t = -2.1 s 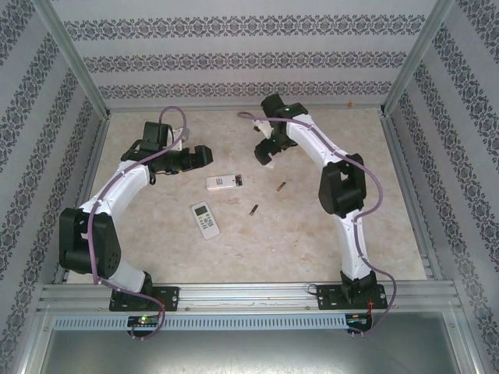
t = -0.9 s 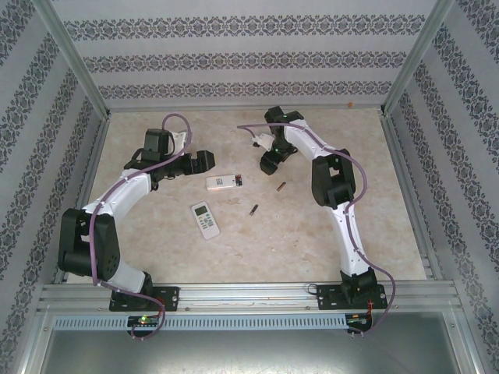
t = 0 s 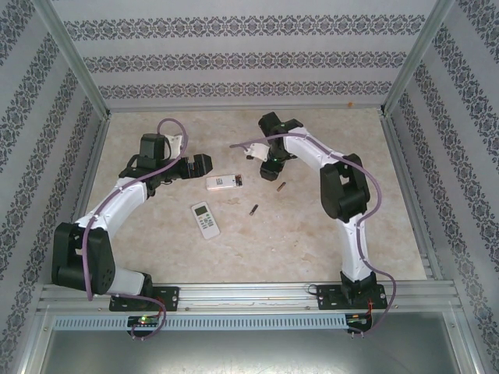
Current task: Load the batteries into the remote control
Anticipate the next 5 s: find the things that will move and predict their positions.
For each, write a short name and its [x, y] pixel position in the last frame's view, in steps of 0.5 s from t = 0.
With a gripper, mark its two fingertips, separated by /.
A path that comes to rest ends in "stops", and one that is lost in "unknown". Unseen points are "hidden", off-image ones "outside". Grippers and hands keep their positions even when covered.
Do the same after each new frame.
robot's left gripper: [191, 166]/[211, 163] [189, 168]/[209, 164] [188, 167]/[208, 163] [187, 167]/[208, 163] [186, 169]/[206, 163] [196, 180]/[212, 172] [201, 183]/[214, 177] [201, 184]/[212, 180] [201, 184]/[213, 181] [202, 192]/[213, 186] [208, 194]/[216, 190]
robot's right gripper: [268, 176]/[272, 167] [242, 184]/[243, 173] [240, 184]/[242, 172] [243, 187]/[245, 175] [240, 185]/[244, 168] [248, 167]/[261, 167] [239, 174]/[249, 175] [240, 173]/[249, 174] [237, 174]/[246, 174] stops

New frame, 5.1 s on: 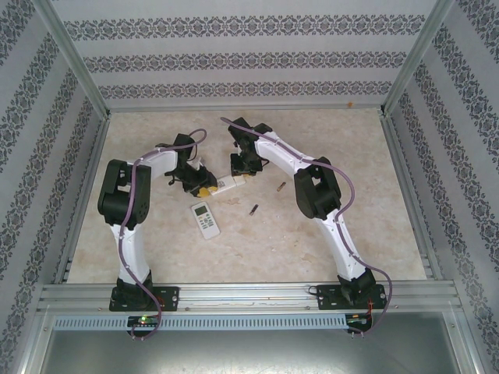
white remote with orange-lit display: [227, 184] [227, 184] [226, 183] [225, 184] [225, 184] [227, 184] [225, 184] [225, 184] [224, 184] [218, 182] [210, 180]
robot's left gripper: [209, 194]/[216, 189] [209, 192]/[215, 189] [206, 189]/[212, 187] [205, 186]/[210, 183] [205, 186]/[210, 183] [205, 186]/[210, 183] [206, 185]/[211, 183] [195, 180]/[210, 173] [186, 180]/[200, 165] [182, 181]/[195, 165] [192, 170]/[199, 157]
robot's right gripper: [237, 176]/[244, 176] [237, 176]/[244, 177] [238, 181]/[244, 181] [238, 185]/[247, 187] [238, 182]/[246, 185] [241, 184]/[248, 186] [237, 182]/[244, 185] [230, 170]/[252, 165] [228, 191]/[241, 175] [229, 196]/[235, 186] [210, 192]/[219, 187]

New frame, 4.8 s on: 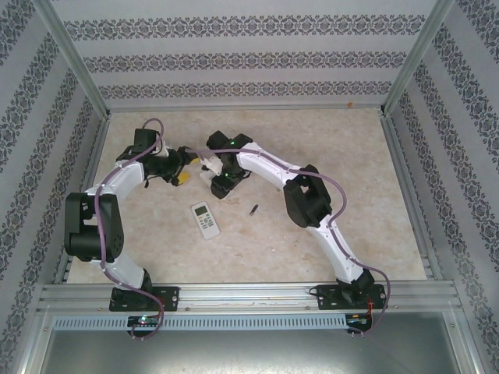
white remote with orange-lit display: [214, 182] [204, 177] [199, 171] [179, 167] [169, 164] [174, 165] stops
white remote with grey display: [205, 220] [205, 220] [205, 220] [205, 220] [205, 220] [205, 220] [205, 220] hidden hidden [201, 196] [203, 189]
robot's left gripper: [189, 174]/[198, 160] [187, 175]/[195, 163] [193, 168]/[195, 165] [177, 162]/[181, 159] [166, 159]/[170, 159] [170, 159]/[178, 161] [176, 148]/[197, 147] [155, 170]/[178, 157] [159, 186]/[181, 172] [187, 178]/[200, 163] [188, 171]/[200, 158]
robot's right gripper: [220, 195]/[228, 187] [206, 187]/[214, 184] [198, 181]/[206, 179] [194, 158]/[211, 159] [232, 160]/[253, 163] [250, 174]/[273, 177] [233, 202]/[258, 196] [203, 234]/[226, 219] [207, 233]/[219, 226] [203, 216]/[214, 213] [201, 200]/[211, 198]

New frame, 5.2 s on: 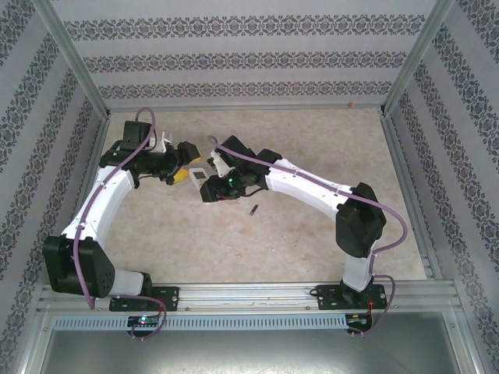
white remote with grey display: [203, 185] [199, 183] [194, 180] [189, 175] [200, 132] [196, 104] [191, 106] [198, 111] [205, 116] [209, 119] [207, 120]
white battery cover: hidden hidden hidden hidden [218, 116] [207, 115] [203, 117] [208, 123] [214, 129] [218, 133] [217, 133]
robot's left gripper: [187, 172]/[200, 157] [186, 170]/[195, 160] [184, 172]/[186, 170] [178, 166]/[180, 163] [162, 145]/[175, 126] [175, 104]/[175, 86] [179, 86]/[178, 83] [196, 104]/[196, 101] [200, 108]/[200, 105] [201, 110]/[201, 107] [212, 121]/[213, 118]
robot's right gripper: [205, 198]/[216, 197] [201, 189]/[211, 189] [192, 190]/[213, 174] [195, 183]/[200, 173] [200, 156]/[203, 154] [197, 116]/[200, 117] [187, 103]/[192, 109] [204, 125]/[208, 130] [211, 130]/[214, 134] [219, 137]/[221, 139] [231, 151]/[233, 153]

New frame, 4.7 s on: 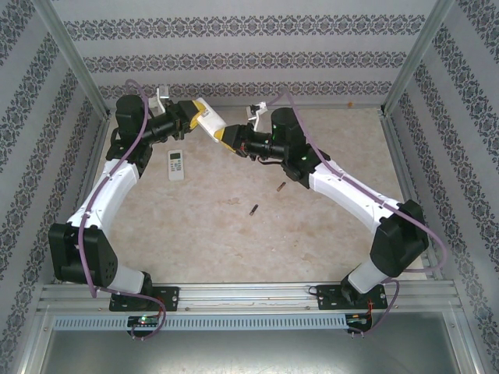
white remote with grey display: [210, 120] [205, 121] [205, 122] [206, 122] [207, 122] [204, 116] [199, 108] [210, 121] [219, 133] [229, 148] [223, 196]
white battery cover: [219, 133] [215, 132] [215, 134] [216, 134] [217, 134] [200, 157] [161, 205] [149, 212] [138, 218] stops
robot's left gripper: [201, 110]/[201, 107] [196, 113]/[197, 110] [195, 113]/[196, 110] [198, 116]/[199, 113] [195, 113]/[197, 110] [192, 106]/[192, 103] [186, 103]/[187, 100] [213, 127]/[215, 125] [214, 127]/[216, 125] [199, 132]/[211, 120] [164, 162]/[184, 150]
robot's right gripper: [219, 137]/[221, 139] [248, 173]/[251, 176] [228, 141]/[236, 152] [217, 135]/[222, 144] [215, 131]/[218, 136] [226, 138]/[227, 141] [236, 159]/[242, 163] [214, 151]/[235, 131] [212, 146]/[225, 131] [225, 150]/[231, 142] [228, 207]/[226, 197]

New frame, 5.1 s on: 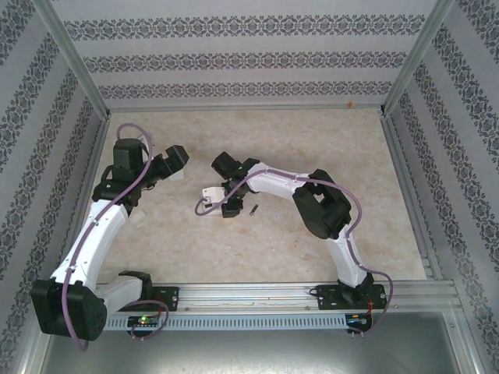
small black battery: [253, 210] [253, 210] [253, 210] [254, 210] [254, 211] hidden hidden hidden hidden [240, 210] [240, 211]
robot's left gripper: [164, 166]/[184, 154] [169, 174]/[189, 162] [172, 180]/[194, 171] [172, 185]/[194, 177] stops
robot's right gripper: [226, 212]/[224, 202] [224, 207]/[226, 189] [250, 200]/[264, 205] [250, 209]/[257, 212] [254, 210]/[255, 210] [248, 211]/[249, 211] [243, 214]/[244, 213] [235, 199]/[236, 198] [234, 203]/[236, 203] [237, 207]/[239, 207] [235, 209]/[241, 210]

